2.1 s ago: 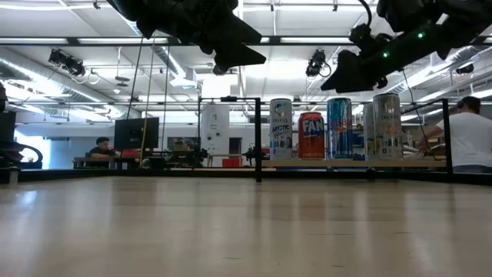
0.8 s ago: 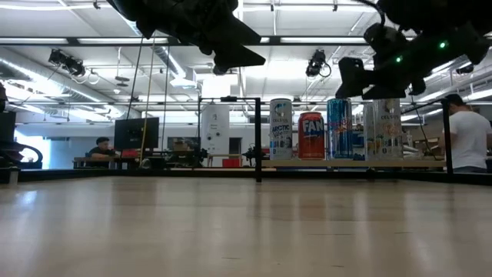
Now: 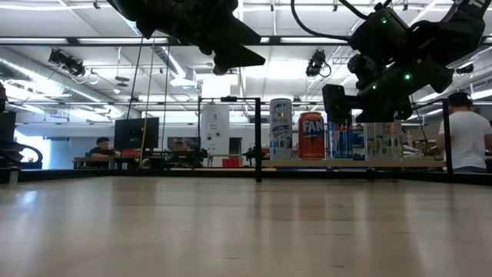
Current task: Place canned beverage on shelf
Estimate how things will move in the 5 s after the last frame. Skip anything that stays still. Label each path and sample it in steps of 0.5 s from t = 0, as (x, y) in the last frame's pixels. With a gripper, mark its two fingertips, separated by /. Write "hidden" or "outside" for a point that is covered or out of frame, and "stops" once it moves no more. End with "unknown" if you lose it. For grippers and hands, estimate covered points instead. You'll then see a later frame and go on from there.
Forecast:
blue patterned slim can: (341, 129) (344, 129) (349, 130) (353, 130) (353, 130) (352, 131) stops
robot's right gripper: (329, 119)/(356, 121) (335, 119)/(356, 120) (342, 122)/(361, 122) (346, 125)/(364, 124) (345, 126)/(364, 126) (342, 139)/(364, 136) (343, 135)/(367, 135) (345, 129)/(369, 129) (345, 105)/(368, 107) (328, 97)/(346, 105) (330, 115)/(338, 117)

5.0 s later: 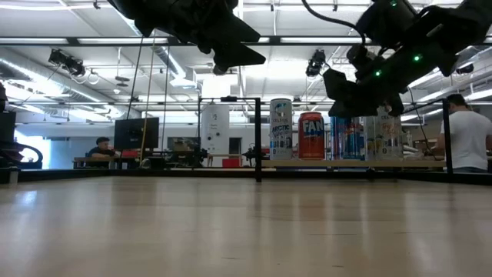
robot's right gripper: (330, 115)/(338, 117) (332, 115)/(333, 115) (336, 117)/(336, 117) (343, 120)/(343, 120) (347, 125)/(347, 125) (328, 75)/(328, 75) (344, 46)/(344, 47) (350, 31)/(351, 32) (351, 36)/(351, 39) (357, 51)/(356, 60) (360, 33)/(358, 51)

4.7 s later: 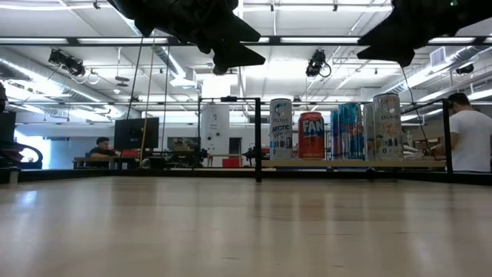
robot's right gripper: (358, 44)/(357, 57) (360, 35)/(357, 51) (353, 31)/(352, 50) (351, 29)/(347, 51) outside/(365, 37) outside/(395, 38) outside/(384, 46) outside/(412, 15) outside outside outside

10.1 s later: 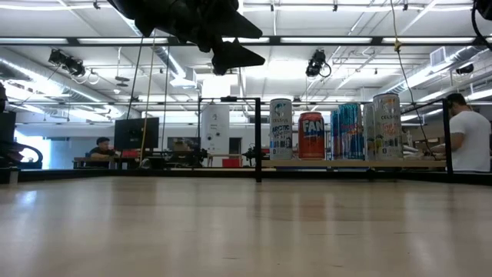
orange Fanta can: hidden hidden hidden hidden hidden hidden (487, 109) (378, 93) (326, 87) (317, 105) (320, 125)
robot's right gripper: outside outside outside outside outside outside outside (393, 74)/(360, 88) (319, 47)/(308, 59) (319, 88)/(310, 100) (320, 107)/(312, 118)

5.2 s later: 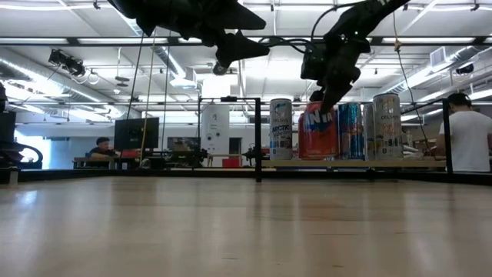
robot's right gripper: (321, 111)/(312, 121) (321, 114)/(312, 125) (320, 118)/(312, 129) (320, 109)/(312, 118) (316, 91)/(318, 105) (305, 94)/(322, 106) (310, 99)/(330, 107) (313, 106)/(333, 111) (313, 106)/(331, 111) (314, 111)/(327, 116) (322, 108)/(328, 112)

